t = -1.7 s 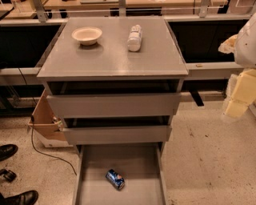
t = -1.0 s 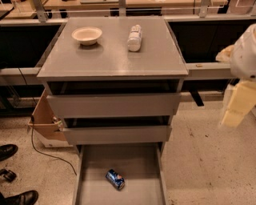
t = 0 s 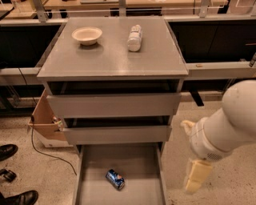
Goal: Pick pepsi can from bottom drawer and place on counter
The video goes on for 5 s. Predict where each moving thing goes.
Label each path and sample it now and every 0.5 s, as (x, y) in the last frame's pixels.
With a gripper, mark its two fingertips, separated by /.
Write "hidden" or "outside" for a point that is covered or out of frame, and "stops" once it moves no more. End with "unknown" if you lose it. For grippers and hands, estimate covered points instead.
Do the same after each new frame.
robot gripper with yellow fingers: (189, 192)/(182, 123) (171, 202)/(164, 149) (165, 203)/(158, 157) (147, 203)/(143, 157) (134, 203)/(133, 155) (123, 200)/(124, 154) (120, 199)/(122, 154) (119, 197)/(121, 153) (117, 192)/(120, 150) (117, 190)/(120, 150) (116, 190)/(120, 152)

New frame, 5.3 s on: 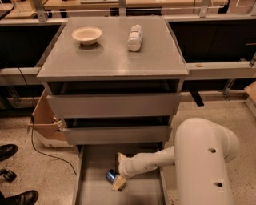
blue pepsi can: (115, 179) (115, 179) (115, 179) (115, 179) (115, 179) (114, 179) (114, 178) (114, 177) (118, 175) (123, 170) (128, 166)
robot gripper with yellow fingers: (114, 190)/(118, 154) (110, 190)/(116, 156) (106, 190)/(113, 157) (108, 190)/(115, 158) (110, 191)/(117, 160) (113, 192)/(119, 164) (114, 188)/(119, 169) (115, 186)/(120, 170) (119, 182)/(123, 168) (125, 179)/(129, 164) (130, 175)/(135, 160)

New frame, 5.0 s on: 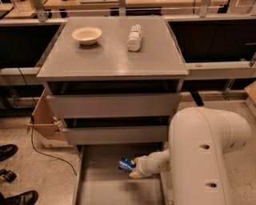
blue pepsi can: (128, 166) (132, 159) (132, 159) (136, 159) (140, 159) (145, 156) (147, 153) (152, 143) (160, 127) (164, 110) (167, 90)
robot gripper with yellow fingers: (130, 175)/(135, 160) (134, 168)/(139, 151) (134, 168)/(140, 152) (138, 169)/(143, 152) (142, 170)/(147, 152) (146, 168)/(152, 148) (148, 165)/(154, 145) (152, 155)/(159, 135) (160, 140)/(168, 121) (164, 123)/(173, 103) (167, 104)/(176, 83)

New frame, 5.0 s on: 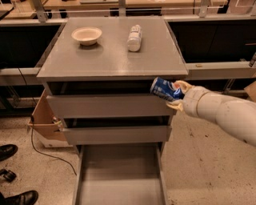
blue pepsi can: (167, 90) (162, 73) (152, 58) (141, 51) (129, 49) (123, 50) (121, 49) (123, 49) (122, 50) (122, 50) (125, 49)
robot gripper with yellow fingers: (167, 104)/(176, 83) (162, 87)/(171, 65) (153, 72)/(160, 49) (142, 65)/(149, 42) (130, 61)/(137, 40) (124, 63)/(131, 43) (120, 62)/(130, 43) (119, 63)/(133, 35) (119, 65)/(136, 28) (119, 66)/(136, 27) (123, 69)/(135, 33)

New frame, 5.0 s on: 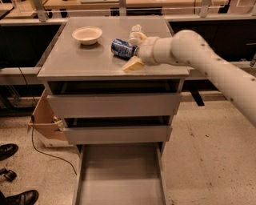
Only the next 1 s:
robot gripper with yellow fingers: (123, 69)/(135, 33) (147, 74)/(161, 44) (167, 91)/(192, 45)

